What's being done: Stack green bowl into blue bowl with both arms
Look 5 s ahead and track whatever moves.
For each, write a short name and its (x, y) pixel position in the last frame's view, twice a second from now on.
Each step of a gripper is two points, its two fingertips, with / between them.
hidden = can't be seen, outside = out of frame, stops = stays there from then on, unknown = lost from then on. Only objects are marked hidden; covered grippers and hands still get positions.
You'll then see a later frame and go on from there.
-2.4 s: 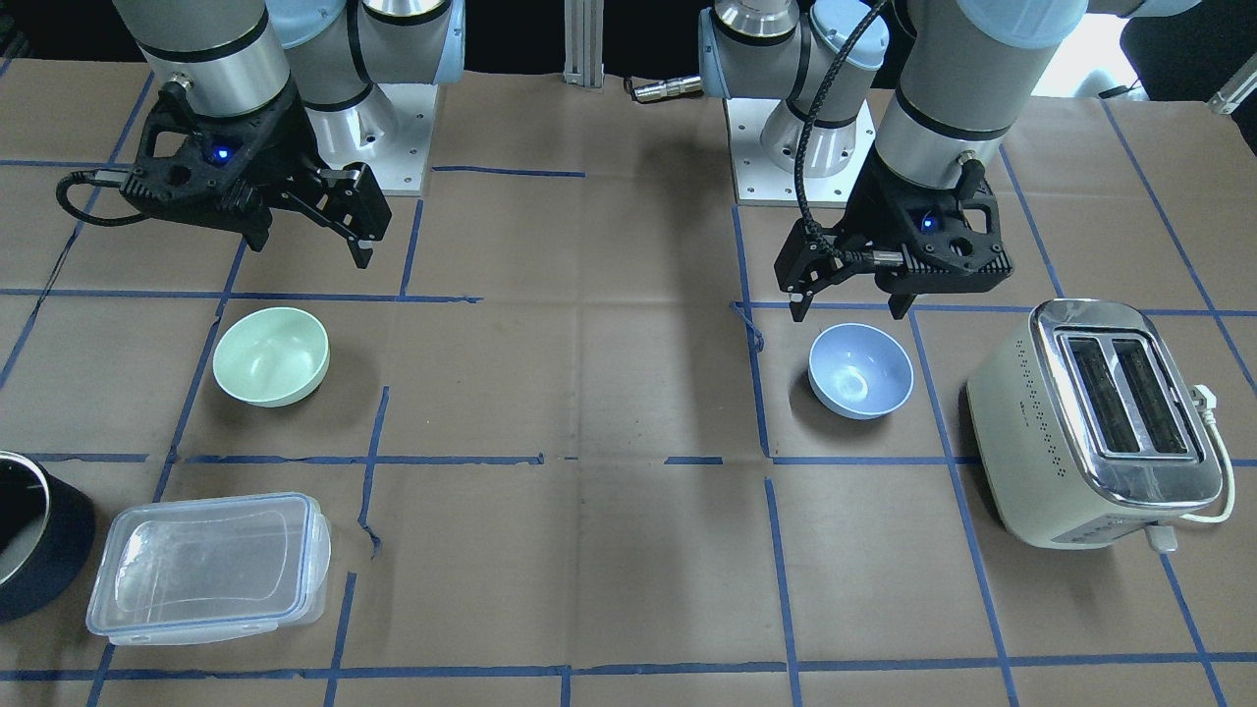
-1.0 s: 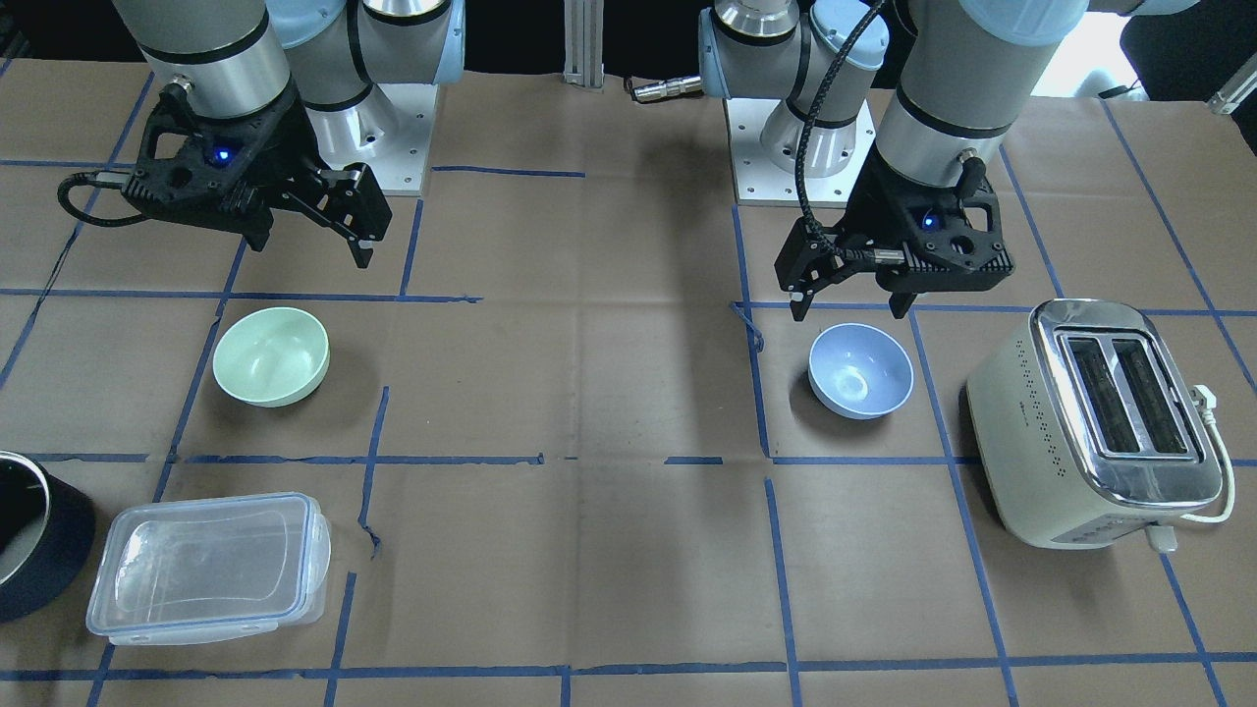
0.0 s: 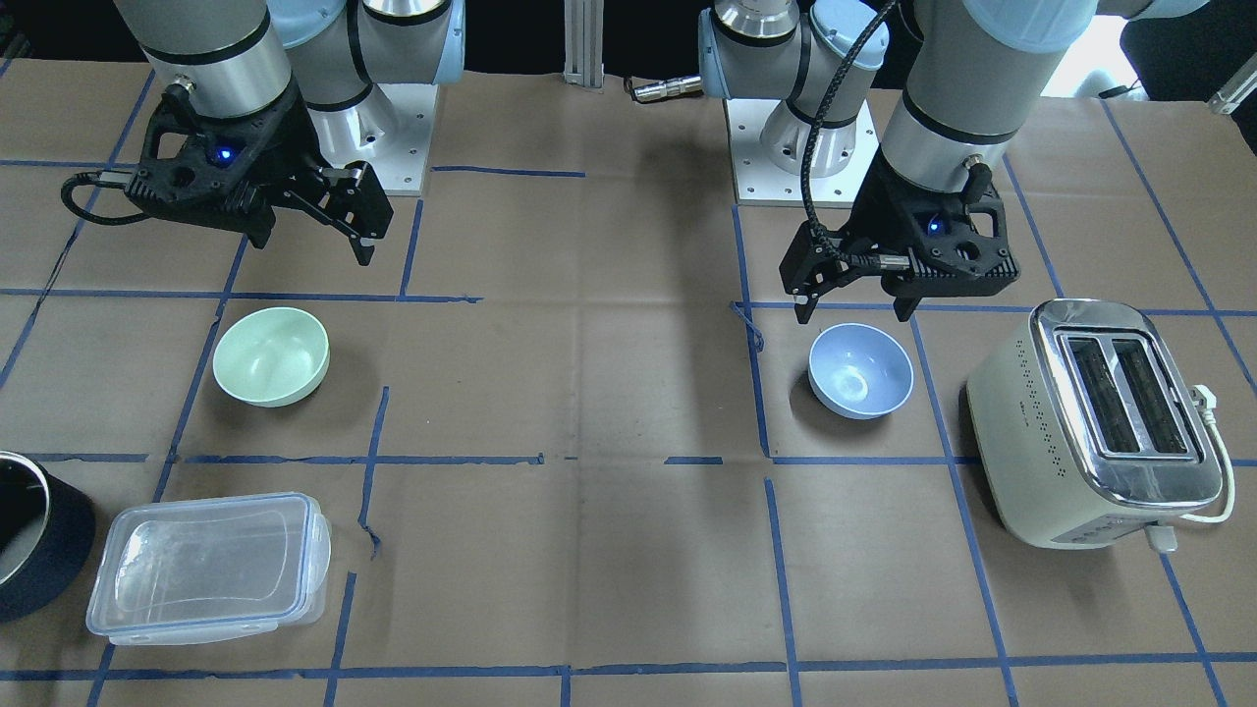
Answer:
blue bowl: (860, 371) (860, 371) (860, 371) (861, 372) (862, 376) (864, 379) (820, 388) (737, 400) (658, 414) (602, 438) (588, 445)
robot's left gripper: (893, 316)/(802, 318) (902, 323)/(819, 324) (869, 333)/(799, 334) (847, 359)/(783, 361) (837, 375)/(784, 377) (813, 379)/(810, 379) (802, 376)/(799, 376) (714, 381)/(710, 381) (600, 412)/(596, 412) (538, 441)/(534, 441) (536, 441)/(532, 442)
robot's right gripper: (364, 258)/(270, 243) (354, 262)/(258, 246) (289, 267)/(190, 254) (176, 264)/(75, 257) (180, 261)/(90, 257) (190, 309)/(108, 305) (232, 334)/(158, 332) (257, 340)/(187, 338) (269, 338)/(201, 336) (265, 340)/(210, 339) (254, 352)/(229, 352)

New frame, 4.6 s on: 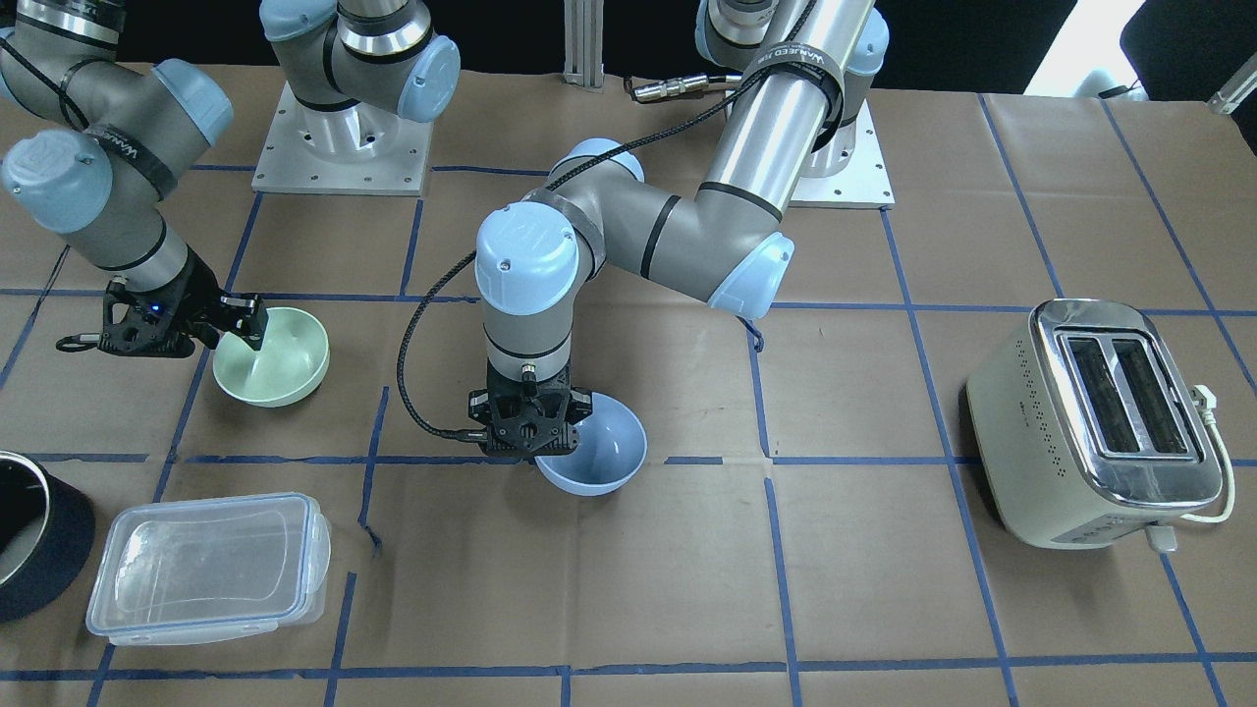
green bowl: (271, 357) (273, 358) (275, 359) (270, 358) (264, 356) (258, 354) (396, 395) (494, 420) (534, 423) (575, 426) (583, 435)
robot's left gripper: (535, 442)/(531, 442) (537, 441)/(529, 442) (551, 430)/(488, 431) (607, 392)/(521, 395) (746, 313)/(658, 320) (837, 264)/(748, 266) (864, 267)/(775, 266) (862, 272)/(773, 271) stops
robot's right gripper: (261, 343)/(215, 342) (250, 353)/(232, 353) (229, 357)/(226, 357) (172, 358)/(169, 357) (124, 328)/(120, 327) (188, 338)/(184, 337) (335, 381)/(331, 380) (478, 416)/(474, 415) (529, 414)/(525, 413) stops

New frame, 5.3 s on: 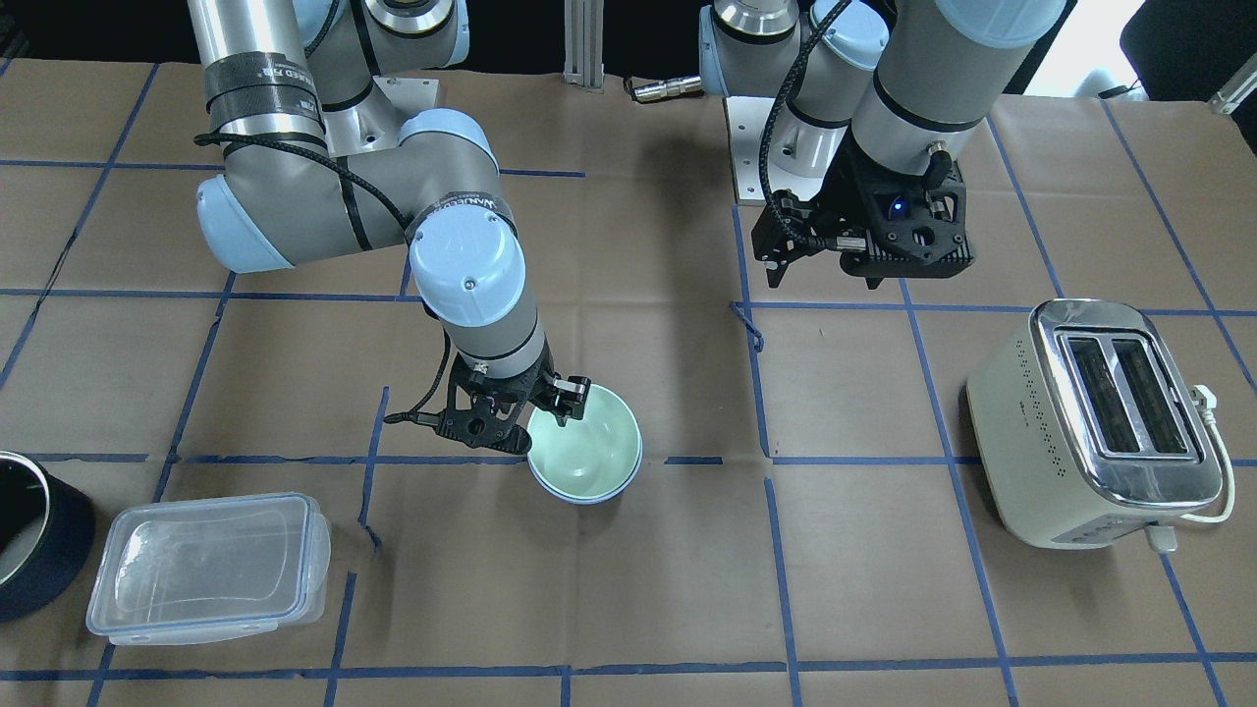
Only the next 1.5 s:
robot's right gripper: (558, 415)/(510, 405) (556, 392)/(477, 374) (464, 313)/(373, 298) (399, 256)/(307, 243)

